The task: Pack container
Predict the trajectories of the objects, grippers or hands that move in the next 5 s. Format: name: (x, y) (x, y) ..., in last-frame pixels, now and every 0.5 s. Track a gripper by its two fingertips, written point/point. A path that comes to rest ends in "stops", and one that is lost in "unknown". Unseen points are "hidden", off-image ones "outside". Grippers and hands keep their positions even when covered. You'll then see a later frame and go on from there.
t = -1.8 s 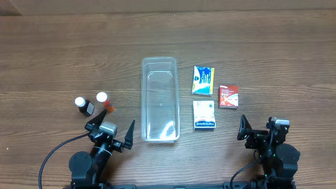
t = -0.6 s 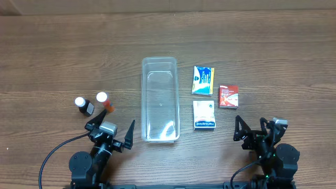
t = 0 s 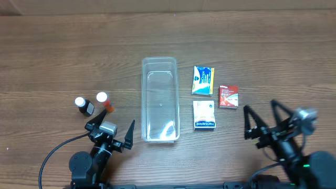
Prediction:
blue and yellow VapoDrops box: (203, 81) (203, 81) (203, 81) (203, 81) (201, 80) (188, 77) (175, 75) (163, 86) (158, 86) stops
robot's right gripper: (246, 106)/(274, 100) (232, 65)/(254, 66) (198, 79)/(223, 81) (195, 72)/(219, 75) (194, 77)/(216, 82) (199, 78)/(215, 82) (192, 62)/(211, 64) (156, 85)/(173, 83) (145, 83)/(168, 80) (160, 76)/(188, 73) (203, 90)/(231, 90)

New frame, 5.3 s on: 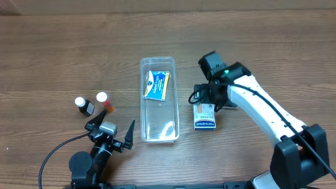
white Hansaplast box: (204, 115) (205, 115) (205, 115) hidden hidden hidden (156, 115) stops
red medicine box: (228, 97) hidden hidden hidden (228, 97) (228, 97) (228, 97) (228, 97) (229, 97) (218, 95) (166, 76)
robot's right gripper: (200, 102)/(227, 101) (195, 116)/(219, 114) (202, 120)/(218, 119) (192, 97)/(210, 95) (152, 114)/(169, 110) (146, 120)/(168, 115) (161, 90)/(190, 88) (217, 80)/(243, 84) (218, 95)/(241, 96) (219, 92)/(237, 93) (150, 76)/(169, 73)

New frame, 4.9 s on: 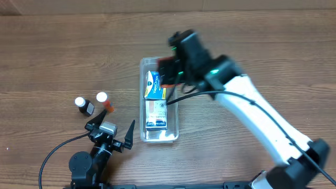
red medicine box: (169, 72) (155, 88) stops
dark bottle with white cap: (85, 106) (85, 106) (85, 106) (85, 106) (85, 106) (85, 106) (85, 106) (85, 106) (85, 106) (85, 107) (74, 62)
robot's left gripper: (107, 111)/(133, 121) (107, 111)/(133, 121) (107, 111)/(133, 121) (107, 111)/(134, 121) (93, 108)/(123, 114) (67, 83)/(100, 78) (64, 99)/(89, 87) (77, 107)/(92, 99) (78, 106)/(89, 100) (80, 105)/(86, 102) (67, 61)/(74, 58)
robot's right gripper: (161, 71)/(179, 67) (144, 85)/(166, 82) (195, 51)/(224, 54) (257, 48)/(281, 65) stops

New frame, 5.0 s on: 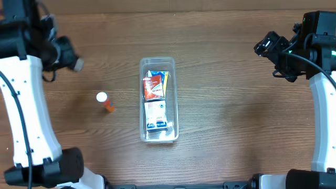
clear plastic container: (159, 99) (159, 99) (164, 99) (164, 99) (165, 99) (170, 100) (170, 100) (172, 100) (173, 99) (175, 99) (178, 98)
blue and yellow VapoDrops box: (156, 85) (156, 85) (161, 85) (161, 85) (161, 85) hidden hidden hidden (166, 86) (167, 85) hidden
white Hansaplast box: (156, 115) (156, 115) (161, 115) (161, 115) (163, 116) (168, 116) (169, 116) (172, 116) (174, 116) stops
red medicine box: (153, 88) (153, 88) (162, 89) (161, 89) (161, 89) (163, 90) hidden hidden (163, 85) (162, 80) hidden
dark bottle with white cap: (74, 62) hidden (175, 81) (172, 85) (173, 92) (180, 104) (179, 101) (179, 97) (180, 92) (180, 85) hidden
robot's left gripper: (67, 61)/(74, 58) (157, 63)/(164, 64) (169, 77)/(175, 76) (160, 83)/(166, 82) (169, 93)/(176, 93) (178, 100)/(185, 100) (176, 97)/(183, 97) (176, 90)/(183, 88) (175, 88)/(181, 85) (174, 77)/(179, 73) (182, 81)/(187, 78)

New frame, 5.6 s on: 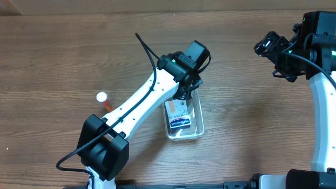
orange tube with white cap: (106, 102) (106, 102) (106, 102) (106, 102) (106, 102) (106, 102) (106, 102) (106, 101) (117, 98) (143, 99) (177, 105)
robot's left gripper: (184, 89)/(190, 86) (183, 92)/(190, 88) (177, 85)/(195, 77) (123, 75)/(146, 73) (83, 91)/(116, 86) (83, 107)/(111, 100) (92, 101)/(114, 97) (101, 102)/(111, 101) (99, 90)/(108, 89) (139, 95)/(147, 97) (181, 94)/(190, 99)

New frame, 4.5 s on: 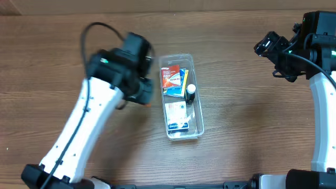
orange tube with white cap: (143, 99) (177, 105) (188, 105) (192, 103) stops
robot's left gripper: (139, 95)/(147, 97) (181, 94)/(190, 99) (190, 91)/(197, 95) (193, 90)/(200, 93) (185, 94)/(201, 102) (131, 79)/(153, 84) (49, 125)/(90, 120) (52, 130)/(92, 123) (94, 94)/(124, 96) (104, 116)/(131, 122) (108, 120)/(133, 126)

